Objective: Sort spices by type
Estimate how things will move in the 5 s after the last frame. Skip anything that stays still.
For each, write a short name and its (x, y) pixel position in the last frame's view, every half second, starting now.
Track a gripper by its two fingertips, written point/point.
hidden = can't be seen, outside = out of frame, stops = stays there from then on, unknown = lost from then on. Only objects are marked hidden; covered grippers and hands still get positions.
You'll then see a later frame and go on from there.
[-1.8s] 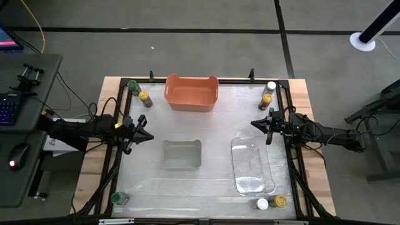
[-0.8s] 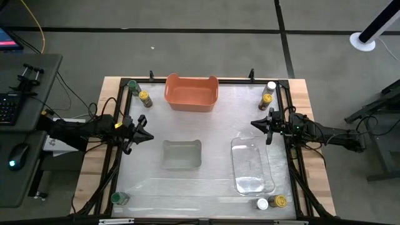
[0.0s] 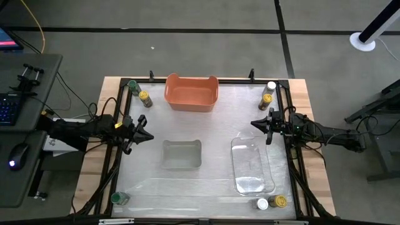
white-capped spice jar: (269, 89) (269, 89) (269, 89) (269, 89) (269, 89) (269, 89) (269, 89) (267, 89) (267, 89) (266, 89) (258, 86)
robot's right gripper: (250, 123)/(250, 123) (256, 110)/(256, 110) (259, 84)/(259, 84) (265, 68)/(265, 68) (265, 79)/(273, 79) (263, 82)/(276, 83) (264, 88)/(276, 88) (260, 89)/(272, 88) (260, 88)/(271, 85) (260, 89)/(270, 87) (258, 86)/(265, 84)

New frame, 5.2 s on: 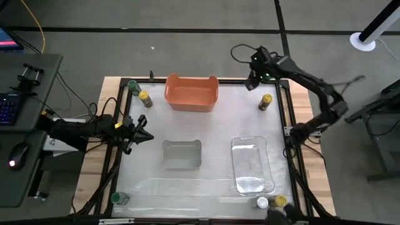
white-capped spice jar: (252, 83) (256, 134) (256, 147) stops
robot's right gripper: (250, 83)/(256, 80) (255, 135)/(255, 128) (254, 155)/(254, 148) (254, 155)/(253, 146) (253, 155)/(251, 142) (251, 173)/(254, 162) (258, 214)/(258, 199) (270, 215)/(272, 200) (263, 209)/(267, 194) (262, 212)/(266, 198) (259, 212)/(264, 198)

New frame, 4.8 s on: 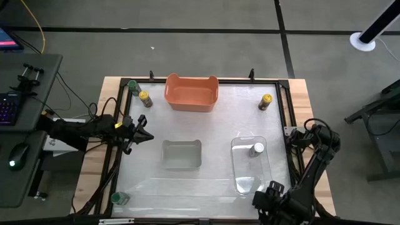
robot's right gripper: (260, 213)/(265, 199) (260, 211)/(264, 196) (261, 209)/(264, 195) (261, 213)/(264, 198) (257, 224)/(265, 212) (251, 221)/(265, 218) (253, 212)/(266, 210) (250, 211)/(264, 209) (250, 210)/(263, 208) stops

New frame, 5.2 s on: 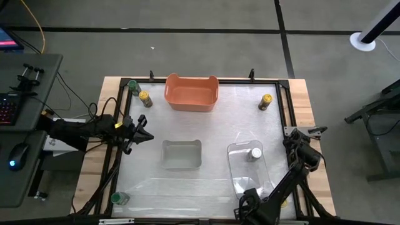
white-capped spice jar: hidden hidden hidden hidden hidden hidden (240, 151) (236, 145) stops
robot's left gripper: (154, 138)/(154, 138) (154, 138)/(154, 138) (154, 138)/(154, 138) (154, 138)/(154, 138) (154, 138)/(153, 138) (148, 132)/(148, 132) (156, 117)/(156, 117) (186, 117)/(186, 117) (210, 126)/(210, 126) (233, 137)/(233, 137) (234, 141)/(234, 141)
robot's right gripper: (251, 211)/(260, 209) (247, 219)/(255, 215) (234, 202)/(242, 198) (216, 200)/(223, 193) (211, 167)/(218, 160) (231, 169)/(239, 164) (237, 149)/(242, 145) (232, 148)/(236, 141) (231, 143)/(235, 136) (232, 146)/(235, 138) (234, 149)/(237, 141)

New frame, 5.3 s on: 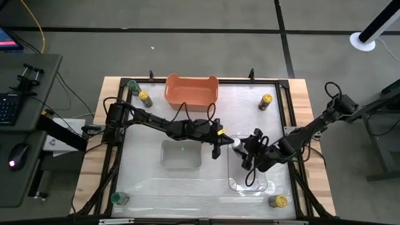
white-capped spice jar: (238, 148) (237, 149) (236, 151) (236, 151) (237, 151) (236, 149) (239, 152) (243, 156) (246, 159) (245, 158) (245, 156)
robot's left gripper: (234, 142)/(234, 142) (237, 146)/(237, 146) (236, 147)/(236, 147) (235, 148)/(235, 148) (235, 148)/(235, 148) (226, 130)/(226, 130) (215, 134)/(215, 134) stops
robot's right gripper: (234, 150)/(237, 141) (232, 152)/(236, 144) (233, 152)/(236, 143) (232, 152)/(236, 143) (233, 153)/(236, 144) (238, 154)/(243, 148) (238, 154)/(244, 148) (240, 155)/(246, 150) (240, 155)/(246, 150) (237, 151)/(243, 146) (235, 148)/(242, 143)

